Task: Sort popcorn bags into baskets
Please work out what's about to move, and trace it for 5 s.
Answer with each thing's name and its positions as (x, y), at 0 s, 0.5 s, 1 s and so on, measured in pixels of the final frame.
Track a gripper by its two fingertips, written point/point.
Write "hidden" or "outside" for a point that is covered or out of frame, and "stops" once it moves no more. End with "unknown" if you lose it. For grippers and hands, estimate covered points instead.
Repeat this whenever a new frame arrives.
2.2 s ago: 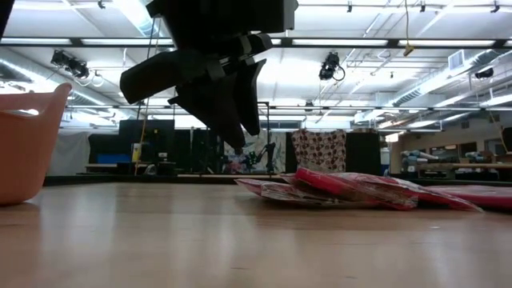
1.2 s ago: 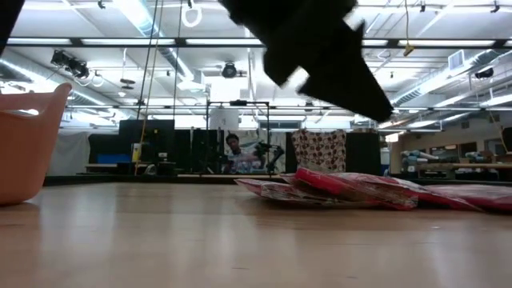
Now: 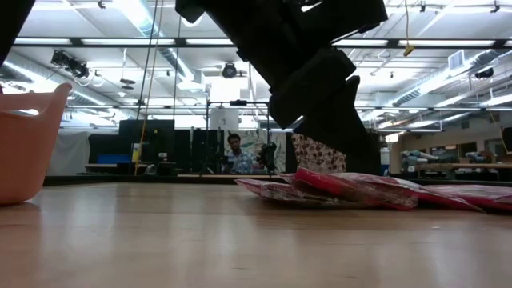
red popcorn bag: (478, 197) (468, 193) (461, 191) (457, 184) (454, 160) (454, 129) (451, 106) (436, 94) (338, 41) (111, 15) hidden
robot's left gripper: (364, 143)/(375, 159) (363, 143)/(375, 159) (363, 143)/(375, 159) (371, 138)/(381, 156) (405, 123)/(409, 144) (402, 106)/(412, 129) (407, 97)/(420, 117) (403, 111)/(405, 115) (316, 45)/(315, 45) outside outside
robot's right gripper: outside outside/(487, 170) outside/(488, 195) (505, 211)/(502, 209) (501, 152)/(500, 152) outside outside (473, 52)/(467, 54) (454, 51)/(433, 55) (410, 78)/(397, 75) (380, 94)/(371, 90)

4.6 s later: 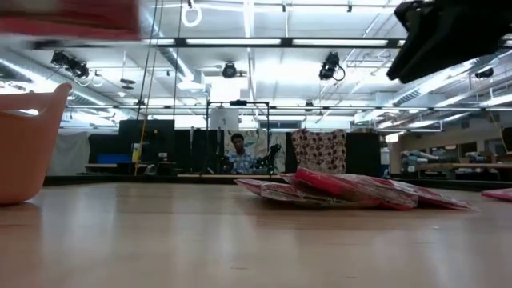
red popcorn bag: (506, 195) (506, 195) (506, 195) (506, 195) (506, 195) (506, 195) (506, 195) (506, 195) (485, 197) (467, 197) (466, 197)
robot's left gripper: outside outside outside outside outside (163, 12)/(155, 7) (230, 99)/(223, 109) (254, 109)/(244, 121) (271, 101)/(262, 113) (304, 94)/(302, 102) (314, 118)/(319, 124)
robot's right gripper: (399, 82)/(388, 79) (375, 94)/(367, 90) (364, 95)/(356, 92) (367, 96)/(358, 93) (385, 110)/(370, 110) (405, 139)/(390, 132) (466, 188)/(449, 179) outside (506, 197)/(494, 192) (490, 162)/(470, 156) outside/(507, 180)

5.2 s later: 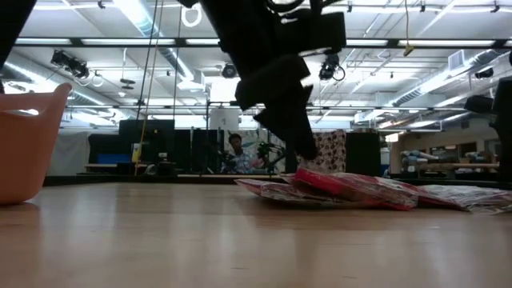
red popcorn bag: (466, 198) (436, 199) (424, 199) (429, 165) (434, 131) (438, 98) hidden hidden hidden hidden hidden
red popcorn bag: (386, 190) (347, 182) (336, 181) (334, 181) (332, 182) stops
red popcorn bag: (304, 194) (298, 194) (290, 194) (287, 193) (284, 193) stops
red popcorn bag: (357, 189) (330, 183) (310, 182) (305, 182) (300, 183) (294, 183) stops
robot's left gripper: (312, 150)/(315, 158) (314, 154)/(318, 162) (316, 153)/(319, 162) (331, 150)/(329, 157) (372, 119)/(373, 126) (369, 113)/(376, 117) (312, 95)/(312, 94) outside outside outside outside
robot's right gripper: outside/(505, 189) (488, 207)/(456, 185) (478, 220)/(455, 202) (480, 190)/(479, 189) (481, 85)/(481, 86) (471, 37)/(469, 39) (461, 46)/(453, 51) (439, 82)/(423, 86) (423, 88)/(408, 89) (401, 79)/(387, 81) (390, 83)/(377, 86)

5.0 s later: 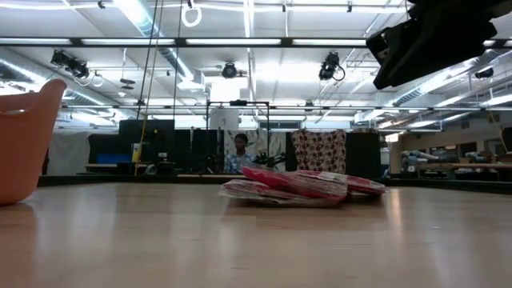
red popcorn bag: (330, 182) (330, 182) (330, 182) (330, 182) (330, 182) (328, 182) (322, 181) (318, 175) (316, 166) (310, 148) (306, 112)
red popcorn bag: (294, 183) (294, 183) (294, 183) (294, 183) (294, 183) (294, 183) (294, 183) (304, 185) (321, 189) (346, 194) (373, 198)
robot's left gripper: outside outside outside outside outside (224, 58)/(230, 58) (261, 138)/(262, 143) (267, 169)/(269, 177) (262, 147)/(259, 152) (284, 90)/(278, 98) (277, 94)/(273, 103)
robot's right gripper: (390, 83)/(377, 86) (387, 76)/(374, 79) (389, 76)/(375, 79) (397, 86)/(383, 89) (391, 131)/(377, 129) (399, 188)/(375, 159) (383, 201)/(361, 171) (345, 190)/(335, 174) (342, 176)/(341, 175) (344, 140)/(343, 139) (330, 74)/(330, 74)

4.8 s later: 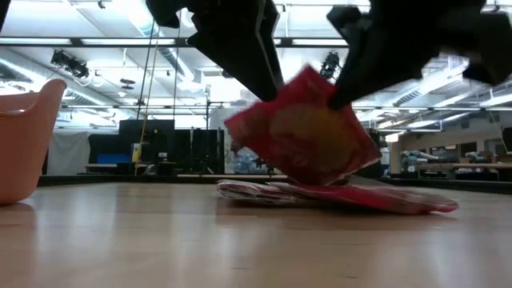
red popcorn bag: (304, 129) (310, 86) (270, 64) (68, 4) hidden hidden hidden hidden hidden hidden hidden
robot's left gripper: (282, 91)/(276, 101) (278, 89)/(278, 96) (248, 72)/(247, 73) outside outside outside outside outside outside (148, 11)/(140, 2) (212, 115)/(197, 120)
robot's right gripper: (331, 107)/(331, 107) (337, 45)/(336, 45) (366, 72)/(357, 69) (375, 92)/(367, 86) (376, 155)/(369, 145) (354, 149)/(346, 140) (354, 148)/(344, 140) (351, 142)/(341, 135) (350, 139)/(340, 132) (367, 145)/(356, 142) (384, 156)/(373, 154)

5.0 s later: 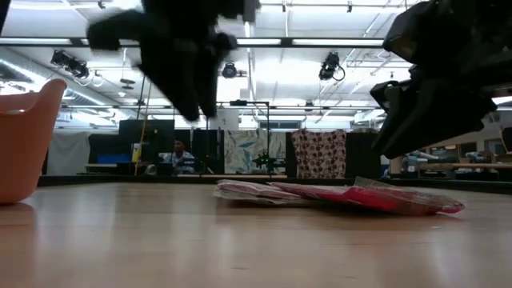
red popcorn bag: (273, 193) (271, 193) (272, 192) (285, 183) (250, 108) (192, 33) (106, 11) (2, 10) hidden hidden hidden
red popcorn bag: (378, 198) (378, 198) (380, 197) (394, 197) (403, 200) stops
robot's left gripper: (212, 115)/(197, 120) (230, 161)/(203, 179) (235, 184)/(216, 197) (237, 187)/(237, 188) (243, 90)/(243, 90) (167, 5)/(167, 4) outside outside outside outside (246, 83)/(251, 76)
robot's right gripper: (384, 156)/(373, 154) (403, 157)/(392, 155) (413, 155)/(401, 153) (417, 163)/(405, 160) (403, 144)/(396, 139) (386, 132)/(381, 126) (365, 125)/(361, 121) (361, 122)/(356, 120) (361, 123)/(356, 120) (366, 154)/(361, 150) (391, 174)/(384, 171)

